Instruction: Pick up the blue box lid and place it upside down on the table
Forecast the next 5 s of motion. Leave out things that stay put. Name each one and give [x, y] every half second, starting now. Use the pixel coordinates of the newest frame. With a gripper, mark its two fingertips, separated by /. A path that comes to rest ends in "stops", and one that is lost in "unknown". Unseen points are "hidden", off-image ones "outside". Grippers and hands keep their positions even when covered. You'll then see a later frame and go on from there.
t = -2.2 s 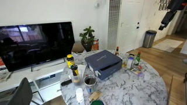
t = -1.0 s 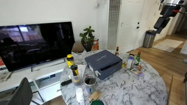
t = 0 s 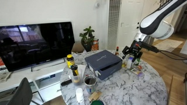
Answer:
gripper: [132, 62]/[123, 59] [129, 61]/[121, 57] [124, 63]/[116, 59] [118, 65]/[111, 60] [115, 65]/[109, 60] [115, 64]/[109, 59] [115, 64]/[109, 58] [115, 63]/[109, 57] [113, 62]/[110, 57] [111, 58]/[110, 57] [113, 61]/[110, 57]

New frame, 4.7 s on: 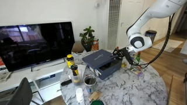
blue box lid: [100, 59] [100, 59] [100, 59] [100, 59] [100, 59] [99, 59] [99, 58] [98, 58] [98, 57] [101, 54] [108, 51]
gripper: [111, 59]/[110, 57] [114, 63]/[110, 57] [113, 63]/[109, 56] [112, 63]/[107, 56] [110, 63]/[107, 57] [110, 62]/[107, 57] [110, 62]/[107, 57] [107, 59]/[106, 57] [106, 54]/[106, 54] [108, 48]/[108, 48] [114, 40]/[114, 40]

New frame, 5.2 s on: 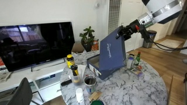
blue box lid: [112, 51] [119, 55] [122, 55] [125, 55] [129, 62] [132, 65] [132, 69] [131, 71] [128, 75] [125, 82] [123, 91]
gripper: [116, 39]/[116, 39] [119, 43]/[119, 43] [121, 41]/[121, 41] [121, 44]/[121, 44] [124, 53]/[124, 53] [125, 60]/[125, 60] [126, 67]/[126, 67] [128, 69]/[128, 69] [131, 71]/[132, 75] [131, 69]/[135, 79] [133, 68]/[137, 79]

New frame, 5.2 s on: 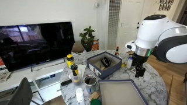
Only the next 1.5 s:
gripper: [133, 66]/[137, 77] [134, 57]/[134, 64] [142, 41]/[141, 44] [144, 36]/[144, 38]

